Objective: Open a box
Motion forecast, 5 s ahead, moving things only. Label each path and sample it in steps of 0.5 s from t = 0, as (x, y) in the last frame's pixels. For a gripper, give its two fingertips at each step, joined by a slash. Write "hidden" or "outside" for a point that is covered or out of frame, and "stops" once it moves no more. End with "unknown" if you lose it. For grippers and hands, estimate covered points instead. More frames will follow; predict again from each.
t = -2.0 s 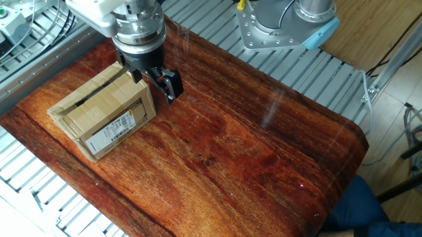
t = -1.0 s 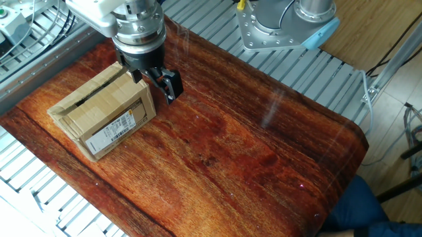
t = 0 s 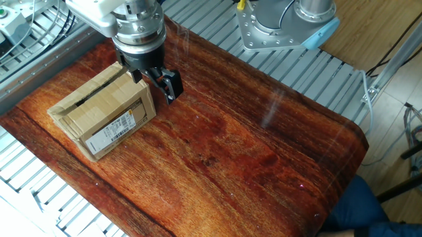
gripper: (169, 98)/(140, 79) (159, 90)/(159, 90) (174, 82)/(174, 82) (177, 80)/(177, 80) (177, 80)/(177, 80) (177, 80)/(177, 80) (177, 79)/(177, 79) (176, 78)/(176, 78) (171, 76)/(171, 76) (160, 69)/(160, 69) (146, 62)/(146, 62)

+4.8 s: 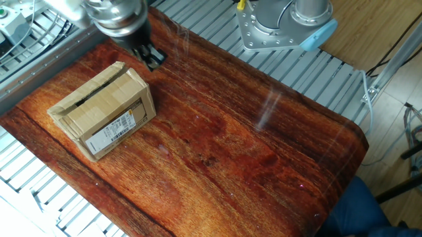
gripper: (154, 66)/(153, 66) (144, 61)/(144, 61) (143, 62)/(142, 62) (137, 68)/(136, 68) (137, 70)/(136, 70) (126, 69)/(126, 69) (128, 72)/(128, 71) (127, 78)/(126, 78) (124, 79)/(124, 78) (111, 85)/(110, 85) (98, 91)/(98, 91)

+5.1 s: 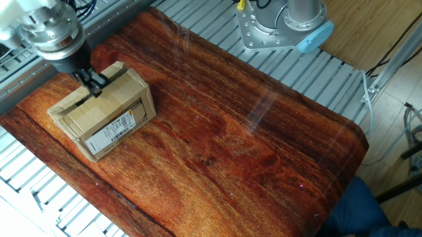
cardboard box with white label: (103, 111) (103, 111) (102, 109) (101, 108) (98, 103) (96, 102) (97, 103) (100, 107) (103, 111) (101, 108) (96, 103)
gripper: (97, 92)/(97, 92) (93, 97)/(93, 97) (91, 95)/(90, 95) (85, 84)/(85, 84) (79, 75)/(78, 75) (74, 71)/(74, 71) (75, 73)/(74, 73) (79, 80)/(78, 80) (82, 85)/(82, 85) (82, 82)/(82, 82) (80, 75)/(79, 75)

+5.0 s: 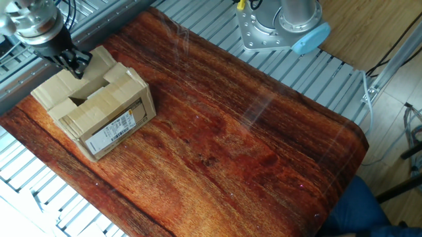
gripper: (80, 75)/(79, 75) (85, 85)/(85, 85) (92, 99)/(92, 99) (96, 101)/(95, 101) (99, 101)/(99, 101) (105, 110)/(105, 109) (106, 121)/(106, 121) (106, 127)/(106, 127) (103, 120)/(103, 120) (94, 102)/(94, 101) (88, 87)/(87, 87)

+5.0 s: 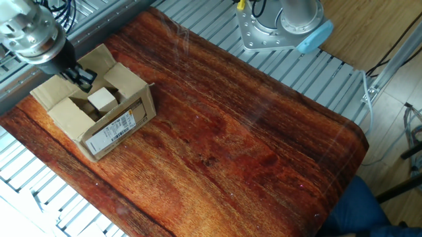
gripper: (88, 88)/(88, 88) (89, 100)/(89, 100) (87, 107)/(87, 107) (82, 109)/(82, 109) (79, 105)/(79, 105) (80, 105)/(80, 105) (79, 107)/(78, 106) (75, 109)/(74, 109) (67, 117)/(67, 116) (48, 123)/(48, 123) (48, 129)/(48, 129)

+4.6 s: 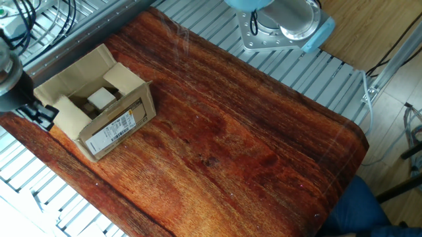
gripper: (48, 124)/(47, 124) (48, 129)/(48, 129) (53, 124)/(52, 124) (65, 110)/(64, 110) (75, 100)/(75, 100) (84, 101)/(83, 101) (88, 103)/(87, 102) (87, 107)/(87, 107) (78, 108)/(78, 108) (70, 112)/(70, 112) (61, 114)/(61, 113)

